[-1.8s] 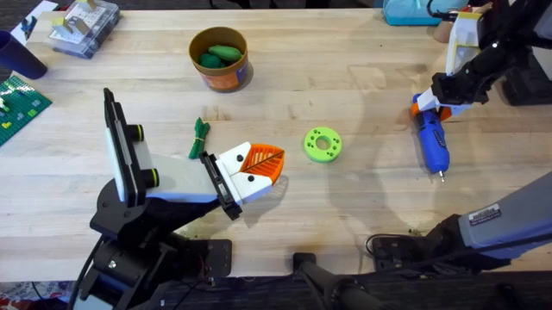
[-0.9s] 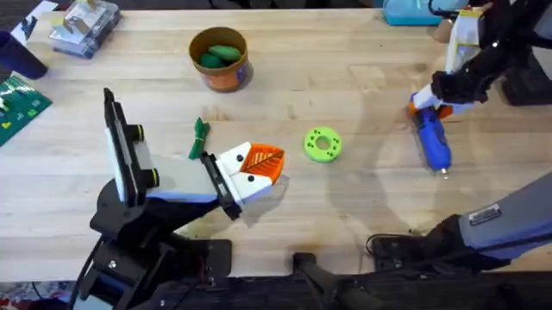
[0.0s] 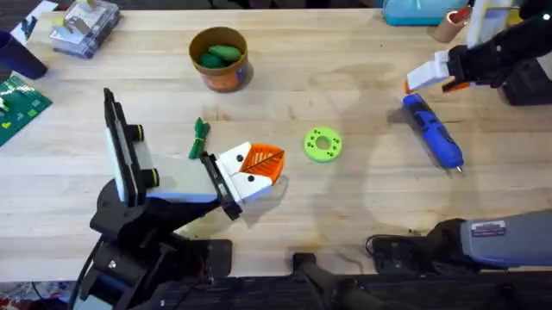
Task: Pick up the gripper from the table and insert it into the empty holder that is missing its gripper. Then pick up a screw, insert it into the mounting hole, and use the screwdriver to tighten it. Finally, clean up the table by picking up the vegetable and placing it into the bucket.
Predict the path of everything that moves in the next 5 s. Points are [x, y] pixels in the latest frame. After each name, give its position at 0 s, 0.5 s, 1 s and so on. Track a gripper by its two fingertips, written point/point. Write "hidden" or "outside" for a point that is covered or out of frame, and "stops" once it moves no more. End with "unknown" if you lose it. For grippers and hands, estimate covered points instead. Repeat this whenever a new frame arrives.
blue electric screwdriver: [433, 132] [433, 132] [433, 132] [433, 132] [435, 131] [453, 107] [479, 86] [486, 77] [421, 64] [347, 62] [268, 67]
robot's right gripper: [409, 91]/[443, 90] [407, 115]/[444, 109] [413, 120]/[447, 114] [406, 125]/[438, 119] [420, 120]/[428, 118] [432, 101]/[432, 101] [482, 49]/[482, 49] [525, 16]/[525, 16] [454, 1]/[454, 1] [313, 34]/[313, 34] [220, 58]/[220, 58]

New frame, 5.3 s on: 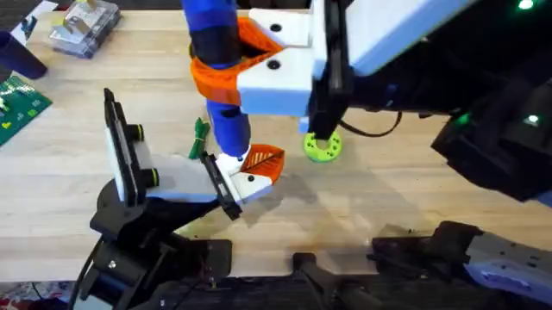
blue electric screwdriver: [220, 71] [220, 71] [220, 74] [219, 75] [219, 76] [217, 79] [216, 83] [215, 75] [216, 59] [217, 43] [216, 54]
robot's right gripper: [194, 55]/[194, 55] [194, 58]/[194, 58] [195, 61]/[195, 61] [194, 65]/[194, 65] [194, 65]/[194, 65] [192, 72]/[192, 72] [190, 80]/[190, 80] [190, 81]/[190, 81] [182, 66]/[182, 66] [178, 9]/[178, 9] [187, 44]/[187, 44]

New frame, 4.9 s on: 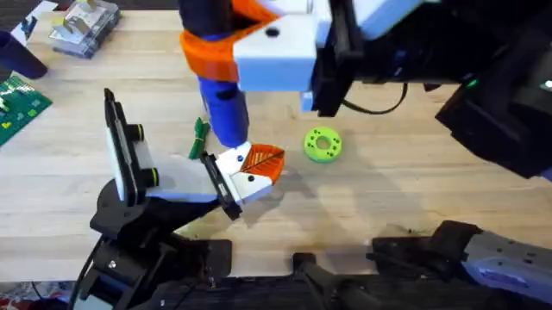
blue electric screwdriver: [216, 52] [217, 65] [215, 65] [212, 68] [211, 70] [212, 71] [212, 72] [212, 72] [212, 72] [213, 74] [209, 81]
robot's right gripper: [181, 30]/[181, 30] [188, 52]/[188, 52] [186, 53]/[186, 53] [182, 59]/[182, 59] [182, 61]/[182, 61] [191, 55]/[191, 55] [185, 64]/[185, 64] [185, 64]/[185, 64] [185, 64]/[185, 64] [184, 68]/[184, 68] [184, 76]/[184, 76]

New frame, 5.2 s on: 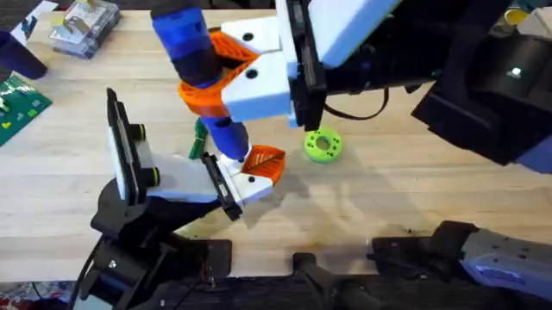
blue electric screwdriver: [207, 84] [206, 86] [206, 85] [207, 86] [209, 88] [210, 87] [211, 80] [212, 77] [208, 71] [244, 53] [314, 67]
robot's right gripper: [182, 82]/[182, 82] [181, 86]/[181, 86] [180, 84]/[180, 84] [179, 91]/[179, 91] [185, 95]/[185, 95] [187, 90]/[187, 90] [188, 73]/[188, 73] [190, 69]/[190, 69] [183, 76]/[183, 76] [188, 43]/[188, 43] [314, 54]/[314, 54]

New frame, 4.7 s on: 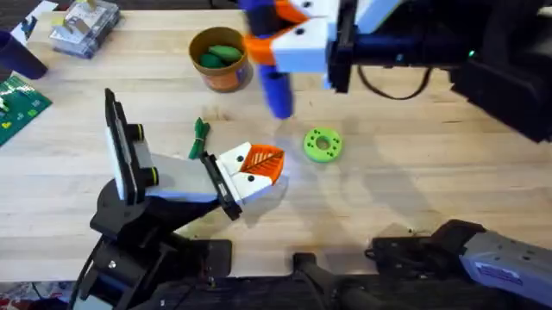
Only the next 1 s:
blue electric screwdriver: [268, 48] [344, 79] [351, 97]
robot's right gripper: [244, 34]/[244, 34] [330, 70]/[330, 70] [339, 110]/[341, 96]

